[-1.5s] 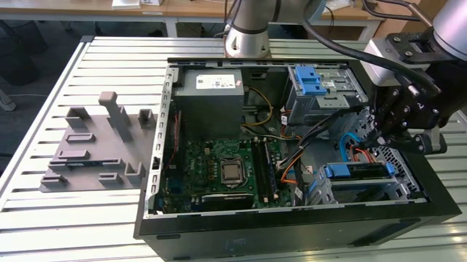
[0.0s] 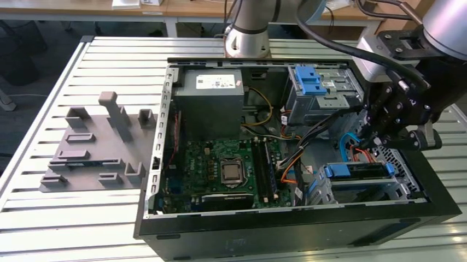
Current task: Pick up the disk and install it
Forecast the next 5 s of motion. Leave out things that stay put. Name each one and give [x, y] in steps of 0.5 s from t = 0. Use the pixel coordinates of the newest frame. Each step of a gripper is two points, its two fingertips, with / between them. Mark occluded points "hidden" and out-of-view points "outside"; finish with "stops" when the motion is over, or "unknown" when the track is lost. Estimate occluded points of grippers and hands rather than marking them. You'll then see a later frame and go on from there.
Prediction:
gripper: [363, 139]/[366, 144] [360, 138]/[364, 146] [358, 139]/[362, 148] [357, 142]/[360, 148] [357, 144]/[359, 148] [357, 147]/[359, 151] [358, 150]/[359, 154] [357, 152]/[359, 156] [357, 153]/[359, 157] [357, 155]/[359, 159] [357, 157]/[359, 161]

